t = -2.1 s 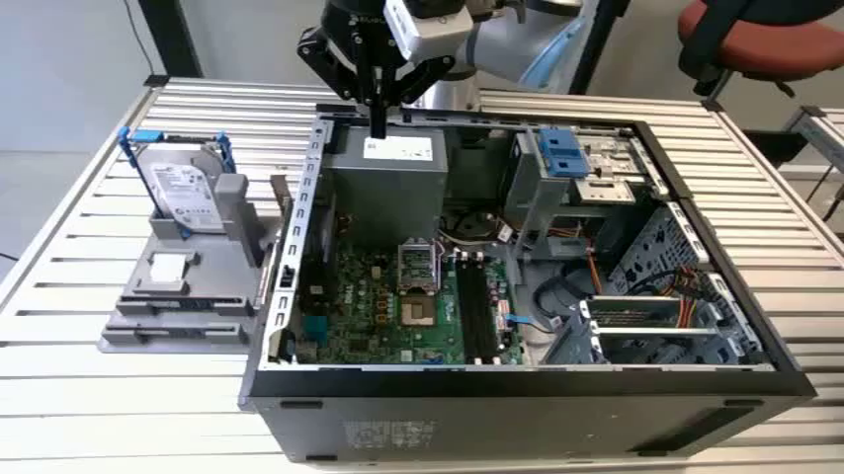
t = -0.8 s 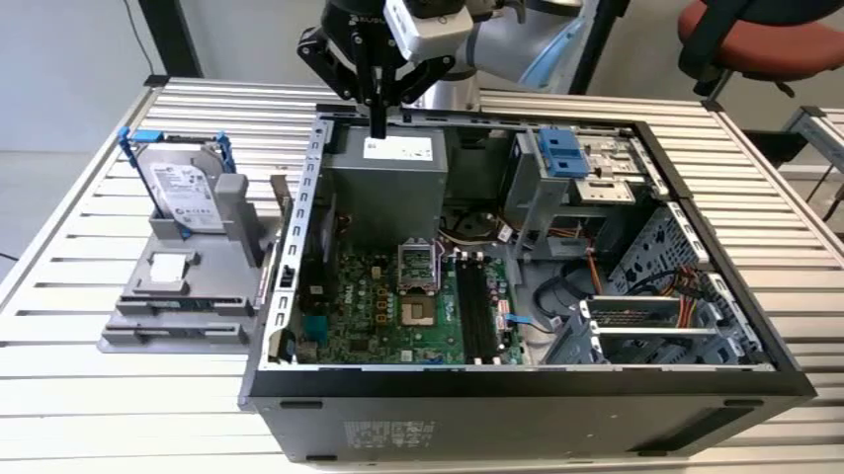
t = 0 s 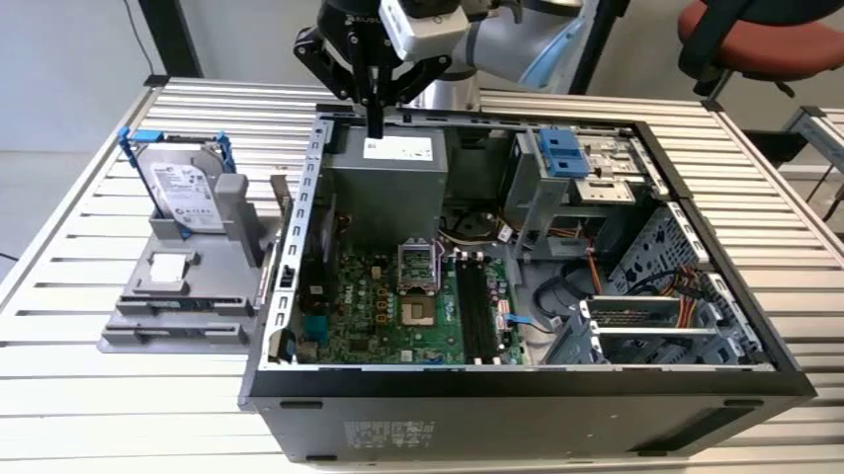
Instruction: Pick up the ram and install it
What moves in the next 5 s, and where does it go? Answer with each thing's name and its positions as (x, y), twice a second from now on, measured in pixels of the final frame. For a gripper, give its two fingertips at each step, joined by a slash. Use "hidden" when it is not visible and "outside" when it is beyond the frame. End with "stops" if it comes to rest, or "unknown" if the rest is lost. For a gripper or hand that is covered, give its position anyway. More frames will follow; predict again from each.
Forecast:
gripper: (379, 132)/(379, 132) (374, 132)/(374, 132) (366, 132)/(366, 132) (359, 132)/(359, 132) (349, 131)/(349, 131) (337, 131)/(337, 131) (327, 131)/(327, 131) (317, 130)/(317, 130) (304, 130)/(304, 130) (290, 129)/(290, 129) (278, 129)/(278, 129)

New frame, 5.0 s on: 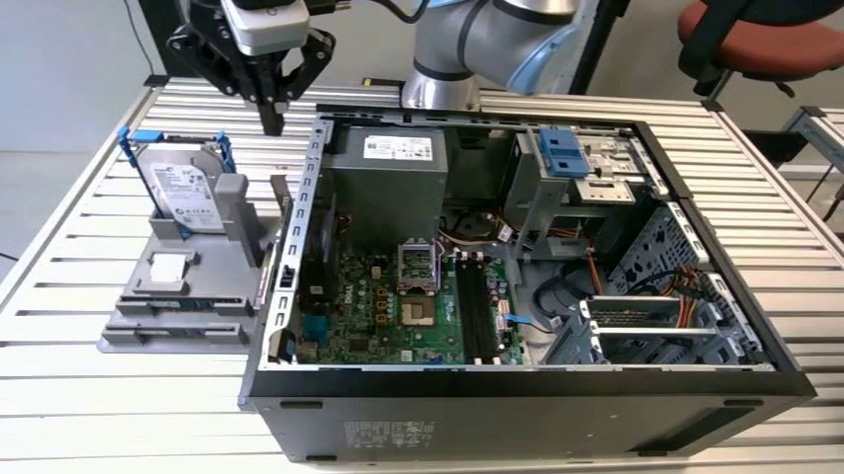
gripper: (278, 129)/(278, 129) (265, 129)/(265, 129) (252, 128)/(252, 128) (238, 128)/(238, 128) (223, 127)/(223, 127) (209, 127)/(209, 127) (195, 126)/(195, 126) (182, 126)/(182, 126) (169, 125)/(169, 125) (156, 125)/(156, 125) (144, 124)/(144, 124)

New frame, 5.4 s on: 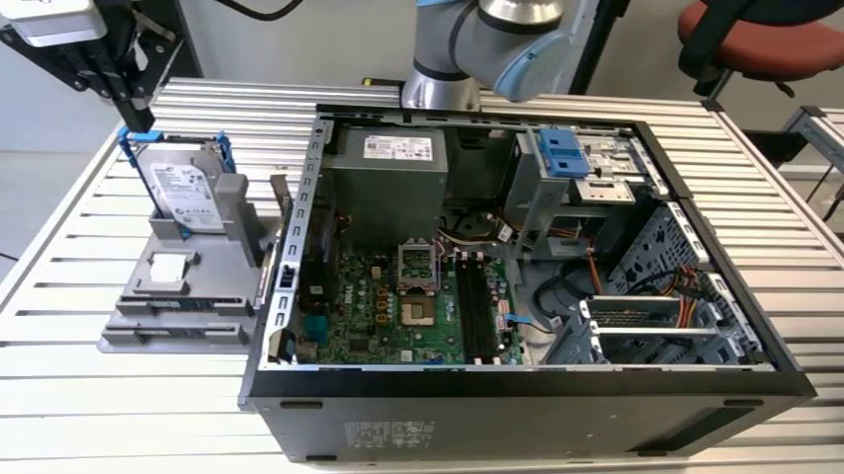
gripper: (143, 124)/(143, 124) (142, 127)/(142, 127) (137, 135)/(137, 135) (132, 144)/(132, 144) (127, 152)/(127, 152) (122, 160)/(122, 160) (118, 167)/(118, 167) (113, 174)/(113, 174) (109, 181)/(109, 181) stops

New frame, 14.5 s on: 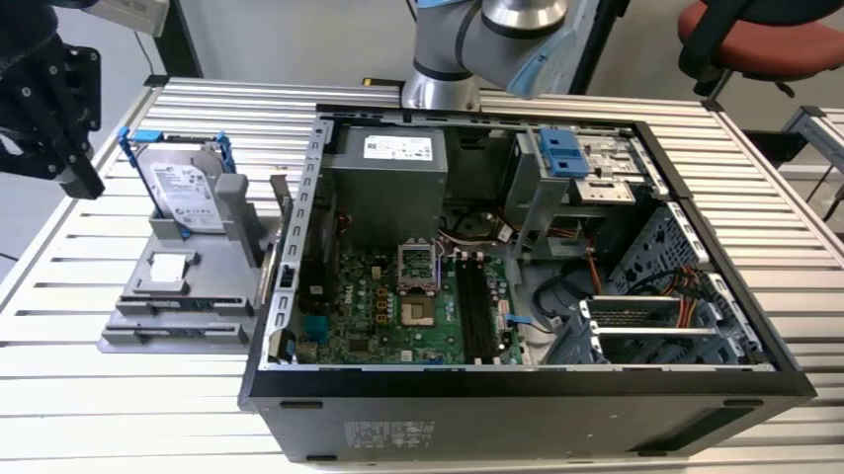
gripper: (88, 190)/(88, 190) (87, 191)/(87, 191) (86, 191)/(86, 191) (86, 192)/(86, 192) (89, 192)/(89, 192) (93, 193)/(93, 193) (92, 193)/(92, 193) (92, 193)/(92, 193) (92, 193)/(92, 193) (101, 145)/(63, 223) (101, 145)/(63, 223)

